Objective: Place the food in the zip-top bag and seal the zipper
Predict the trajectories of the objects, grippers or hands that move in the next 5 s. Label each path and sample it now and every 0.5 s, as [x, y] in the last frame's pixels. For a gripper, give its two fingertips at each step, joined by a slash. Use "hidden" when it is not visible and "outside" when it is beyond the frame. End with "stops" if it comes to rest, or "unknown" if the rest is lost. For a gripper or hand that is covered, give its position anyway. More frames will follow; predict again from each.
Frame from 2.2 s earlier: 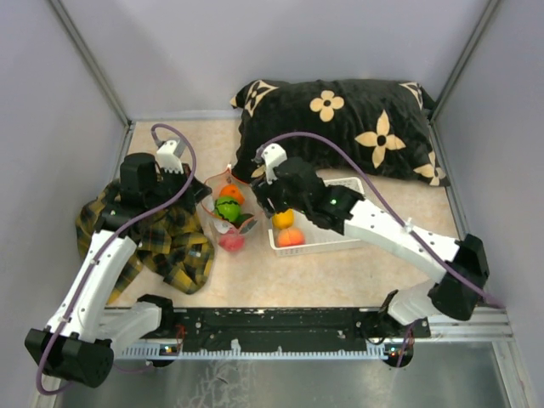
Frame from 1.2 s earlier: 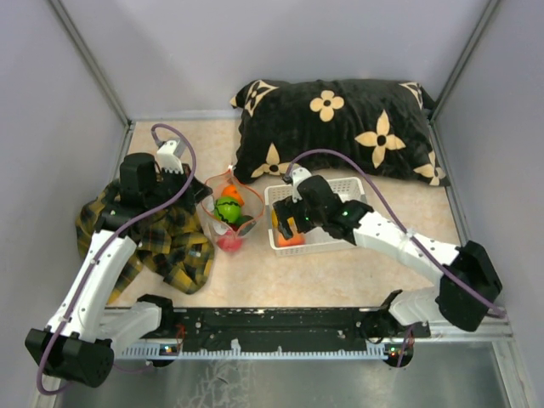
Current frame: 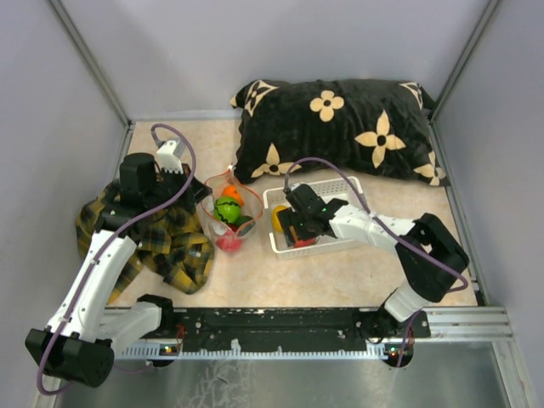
peach: [303, 237] [302, 220] [287, 206] [261, 203] [234, 206] [230, 209] [234, 211] [237, 216] stops
robot's right gripper: [289, 240]/[311, 231] [294, 222]/[318, 213] [271, 202]/[294, 187] [239, 202]/[257, 181] [212, 212]/[227, 188] [213, 207]/[228, 183] [215, 204]/[233, 178] [219, 200]/[237, 172] [258, 200]/[278, 176] [284, 215]/[306, 202] [282, 219]/[303, 216]

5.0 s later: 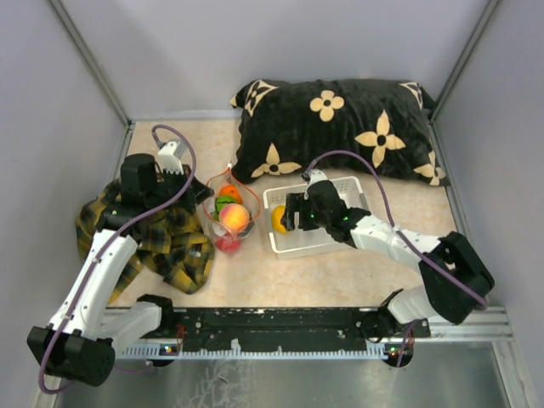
yellow lemon: [282, 220] [282, 220] [289, 218] [298, 216] [306, 202] [283, 185] [250, 185] [232, 187] [230, 186] [224, 188] [224, 189]
robot's right gripper: [282, 220]/[303, 217] [274, 214]/[294, 213] [276, 218]/[296, 217] [286, 215]/[306, 213] [292, 199]/[313, 196] [270, 184]/[292, 177] [235, 191]/[255, 179] [213, 200]/[229, 185] [218, 193]/[236, 177] [216, 200]/[235, 178] [227, 194]/[247, 174]

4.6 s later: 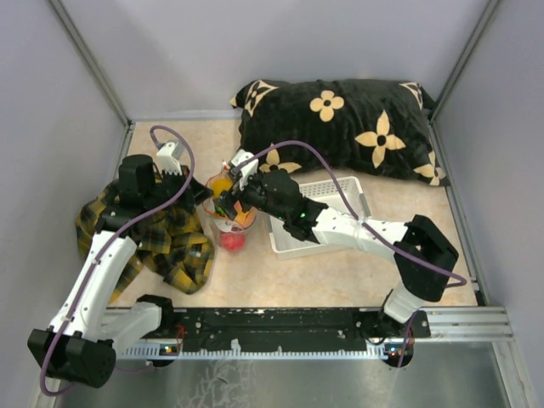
clear zip-top bag with orange zipper: [230, 209] [230, 210] [229, 210] [230, 211] [232, 212] [234, 212] [235, 212] [246, 205] [244, 213] stops
peach: [241, 215] [239, 216] [236, 217] [235, 220] [237, 222] [238, 224] [240, 224] [249, 212] [248, 225] stops
yellow lemon: [223, 189] [224, 189] [225, 189] [228, 191] [231, 193] [233, 194] [234, 194] [249, 183] [250, 196] stops
white plastic basket: [316, 218] [316, 218] [316, 218] [316, 218] [316, 218] [316, 218] [316, 218] [323, 216] [326, 216] stops
orange fruit: hidden hidden hidden hidden [227, 199] [227, 199] [227, 199] hidden [238, 201] stops
small green toy watermelon: [227, 207] [226, 208] [225, 210] [225, 210] [225, 210] [225, 210] [226, 211] [238, 206] [232, 214] [229, 218] [229, 218]
red apple: [232, 239] [230, 240] [228, 240] [226, 241] [224, 242] [223, 242] [225, 242] [259, 235] [245, 245] stops
dark green avocado: hidden hidden [242, 225] hidden hidden hidden hidden hidden [254, 222] hidden hidden
robot's left gripper: [212, 192]/[212, 192] [212, 191]/[212, 191] [213, 192]/[213, 192] [213, 191]/[213, 191] [214, 188]/[214, 188] [215, 188]/[215, 188] [216, 188]/[216, 188] [218, 189]/[218, 189] [230, 196]/[230, 196] [229, 193]/[229, 193] [228, 192]/[228, 192]
robot's right gripper: [214, 199]/[233, 176] [232, 193]/[253, 174] [247, 200]/[269, 188] [256, 193]/[258, 191] [254, 171]/[259, 168] [257, 198]/[267, 192] [256, 204]/[259, 203] [261, 175]/[261, 175] [261, 194]/[269, 187] [264, 224]/[275, 216] [247, 238]/[259, 230]

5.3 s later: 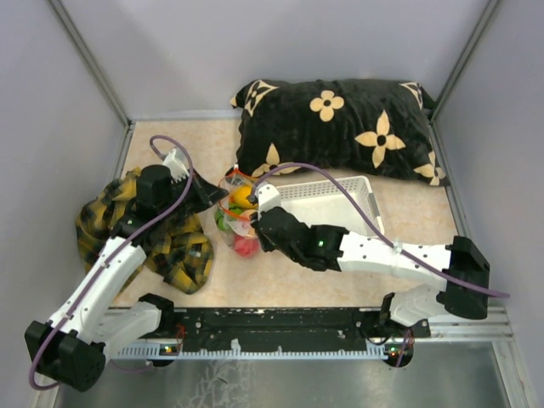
clear zip-top bag with orange zipper: [241, 212] [247, 212] [249, 216] [252, 218] stops
peach: [252, 224] [258, 225] [262, 226] [264, 226] [264, 226] [261, 227] [260, 226] [262, 226] [263, 225] [266, 225] [271, 222]
yellow lemon: [245, 197] [246, 199] [246, 204] [247, 206] [244, 205] [239, 205] stops
orange fruit: [235, 202] hidden hidden hidden hidden [224, 214] [225, 214] [225, 215] [225, 216] [225, 218] [226, 223]
small green toy watermelon: [229, 218] [235, 226] [239, 230] [239, 231] [238, 231] [236, 232] [235, 232] [235, 231] [235, 230] [238, 231] [244, 232]
red apple: [246, 245] [261, 243] [267, 248] [268, 249] [267, 247] [265, 245] [264, 244] [264, 244] [264, 244] [266, 243] [270, 241]
robot's left gripper: [228, 192]/[228, 192] [222, 190]/[223, 190] [199, 176]/[213, 172] [218, 184]/[231, 181] [221, 187]/[226, 185] [216, 181]/[216, 181] [217, 189]/[217, 189] [216, 188]/[218, 187] [213, 186]/[218, 184] [213, 183]/[218, 181] [208, 188]/[218, 186]
robot's right gripper: [256, 230]/[260, 227] [265, 214]/[265, 214] [269, 221]/[269, 221] [277, 224]/[277, 223] [282, 220]/[282, 220] [288, 216]/[289, 215] [261, 222]/[274, 197] [236, 210]/[250, 182] [225, 204]/[238, 178] [224, 215]/[226, 211] [240, 216]/[241, 215]

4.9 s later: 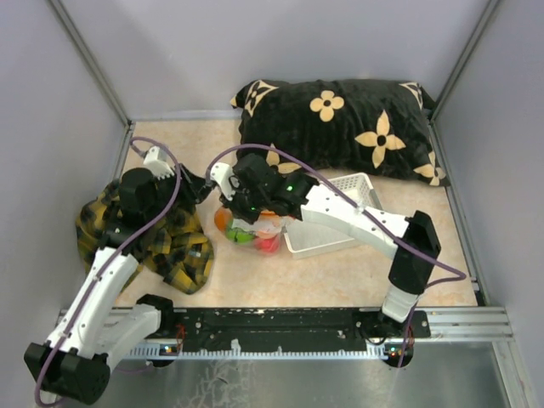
clear zip-top bag with orange zipper: [249, 222] [253, 228] [257, 237] [258, 240] [258, 240] [261, 238] [263, 235] stops
peach: [268, 224] [276, 224] [282, 226] [283, 227] [282, 228] [279, 231] stops
yellow lemon: [238, 207] [240, 215] [243, 226] [244, 228] [244, 228] [242, 227] stops
orange fruit: [225, 219] [229, 232] [232, 245] [232, 247] [232, 246] [229, 244] stops
small green toy watermelon: [241, 231] [248, 239] [253, 249] stops
red apple: [267, 242] [273, 249] [278, 259] [278, 262] [278, 263] [275, 260] stops
robot's left gripper: [205, 184]/[215, 182] [215, 200]/[228, 203] [230, 200]/[237, 208] [235, 199]/[239, 209] [238, 208]/[238, 208] [234, 205]/[234, 205] stops
robot's right gripper: [234, 215]/[235, 215] [253, 222]/[254, 222] [257, 228]/[257, 227] [255, 230]/[255, 230] [255, 231]/[255, 230] [258, 236]/[261, 225] [242, 219]/[245, 203] [234, 213]/[236, 200] [234, 206]/[235, 194] [232, 206]/[232, 202] [235, 206]/[235, 205]

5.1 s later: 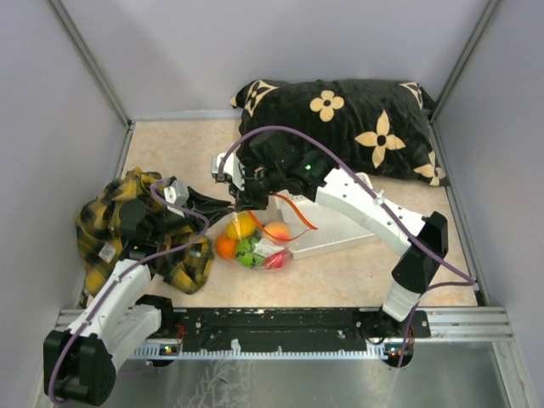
clear zip-top bag with orange zipper: [264, 232] [265, 234] [265, 235] [266, 235] [270, 235] [272, 234] [271, 235] [270, 235] [273, 235] stops
peach: [276, 234] [279, 236] [279, 235] [279, 234] [281, 236] [285, 234] [282, 235] [281, 235] [282, 235] [283, 235] [289, 235]
yellow lemon: [241, 226] [243, 225] [243, 229] [241, 230] [249, 224] [251, 220] [249, 224] [249, 224] [251, 223] [253, 222] [256, 223]
orange fruit: [227, 246] [229, 244] [229, 248] [228, 251] [233, 241] [232, 237] [233, 239] [234, 239] stops
small green toy watermelon: [250, 252] [251, 252] [252, 254] [253, 254] [253, 250] [255, 247] [254, 249] [253, 249] [254, 249] [255, 248] [261, 250]
dark green avocado: [261, 235] [263, 235] [263, 236] [263, 236] hidden [269, 232] [267, 233] [267, 234] [268, 233] [269, 232] [273, 233]
robot's left gripper: [231, 203]/[233, 207] [236, 207]/[236, 210] [237, 212]/[237, 212] [237, 212]/[237, 212] [235, 208]/[235, 208] [237, 201]/[238, 215] [240, 200]/[240, 211] [244, 208]/[244, 208] [243, 206]/[243, 206] [236, 195]/[236, 195] [243, 196]/[245, 211]
robot's right gripper: [235, 207]/[235, 206] [236, 208]/[236, 207] [235, 209]/[235, 208] [238, 208]/[238, 207] [252, 207]/[252, 206] [250, 203]/[250, 202] [245, 211]/[245, 209] [245, 212]/[245, 210] [249, 209]/[249, 208] [267, 211]/[268, 209] [261, 206]/[261, 204]

